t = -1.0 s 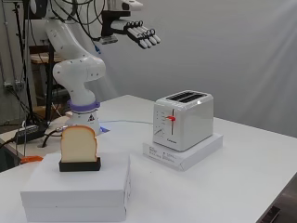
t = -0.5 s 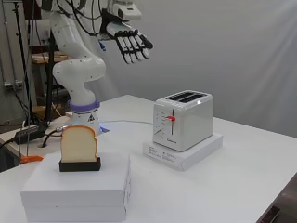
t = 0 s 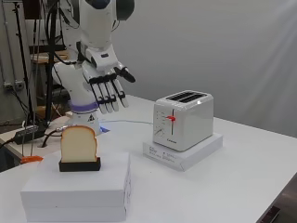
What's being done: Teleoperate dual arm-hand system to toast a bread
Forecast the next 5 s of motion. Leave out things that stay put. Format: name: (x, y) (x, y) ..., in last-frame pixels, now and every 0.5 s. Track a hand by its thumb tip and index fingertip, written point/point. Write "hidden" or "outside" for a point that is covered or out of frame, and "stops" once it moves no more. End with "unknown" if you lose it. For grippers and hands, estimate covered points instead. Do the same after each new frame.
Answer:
slice of bread: (79, 146) (79, 146) (79, 146) (79, 146) (79, 146) (79, 146) (79, 146) (80, 147) (100, 140) (174, 86) (204, 72)
black bread holder: (80, 164) (80, 164) (80, 164) (80, 164) (80, 164) (80, 164) (80, 164) (80, 164) (88, 163) stops
plain white flat box: (77, 179) (77, 179) (77, 179) (77, 179) (77, 179) (77, 179) (77, 179) (77, 179) (85, 179) stops
five-fingered robot hand: (134, 81)/(127, 106) (119, 112)/(109, 143) (132, 97)/(134, 116) (137, 92)/(147, 102) (112, 122)/(111, 144) (107, 128)/(102, 152) (103, 123)/(97, 147) (83, 132)/(78, 147) (96, 126)/(93, 133) (170, 76)/(171, 77) (204, 67)/(209, 69)

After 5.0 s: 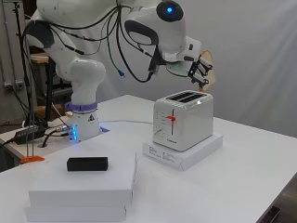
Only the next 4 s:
slice of bread: (204, 72) (192, 81) (195, 80) (189, 86) (189, 92) (191, 99) (192, 103) (192, 107) (192, 110)
five-fingered robot hand: (204, 67)/(209, 69) (192, 76)/(197, 78) (193, 76)/(197, 79) (187, 82)/(191, 85) (187, 83)/(193, 92) (190, 83)/(200, 100) (188, 95)/(196, 113) (186, 107)/(192, 127) (185, 114)/(190, 135)

